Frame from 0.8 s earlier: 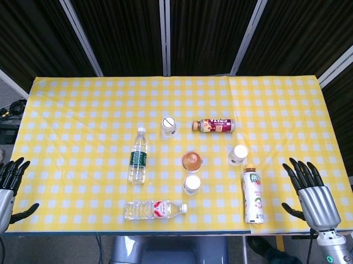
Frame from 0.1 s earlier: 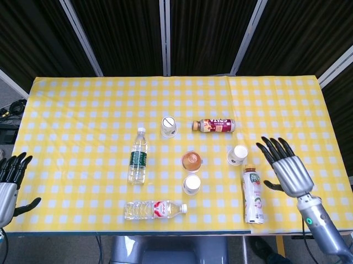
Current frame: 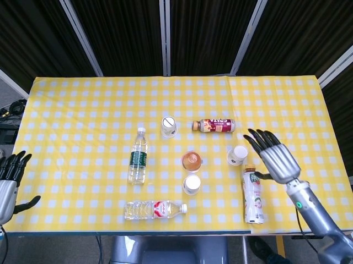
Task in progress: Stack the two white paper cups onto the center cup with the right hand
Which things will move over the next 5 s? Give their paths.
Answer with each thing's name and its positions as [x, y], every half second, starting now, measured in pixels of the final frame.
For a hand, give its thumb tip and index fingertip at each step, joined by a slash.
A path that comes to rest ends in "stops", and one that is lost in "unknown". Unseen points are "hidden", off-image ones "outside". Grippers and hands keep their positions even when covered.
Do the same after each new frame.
white paper cup with black line: [169, 127] [169, 127] [169, 127] [167, 127] [165, 122] [171, 134] [194, 168] [198, 180] [196, 181] [193, 184] [192, 184]
left robot hand: [40, 197]/[31, 155] [36, 191]/[25, 149] [33, 187]/[20, 145] [31, 186]/[18, 145] [34, 188]/[22, 146] [38, 190]/[28, 148] [42, 192]/[34, 150] [42, 193]/[35, 151] stops
right robot hand: [255, 173]/[244, 135] [212, 154]/[200, 121] [176, 138]/[165, 111] [170, 132]/[166, 115] [169, 126]/[164, 111] [177, 138]/[169, 122] [201, 171]/[190, 155] [206, 183]/[194, 167] [207, 185]/[192, 168] [208, 186]/[190, 168] [223, 165]/[205, 144]

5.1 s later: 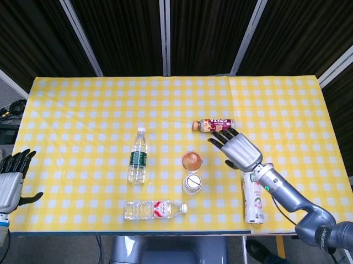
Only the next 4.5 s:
white paper cup: hidden [237, 155] [237, 155] [236, 156] [233, 154] [224, 152] [207, 174] [191, 183] stops
right robot hand: [226, 161]/[208, 140] [243, 160]/[230, 133] [246, 162]/[235, 139] [244, 161]/[236, 144] [241, 157]/[235, 142] [234, 156]/[226, 140] [217, 177]/[205, 162] [202, 186]/[188, 171] [203, 184]/[189, 169] [205, 182]/[188, 166]

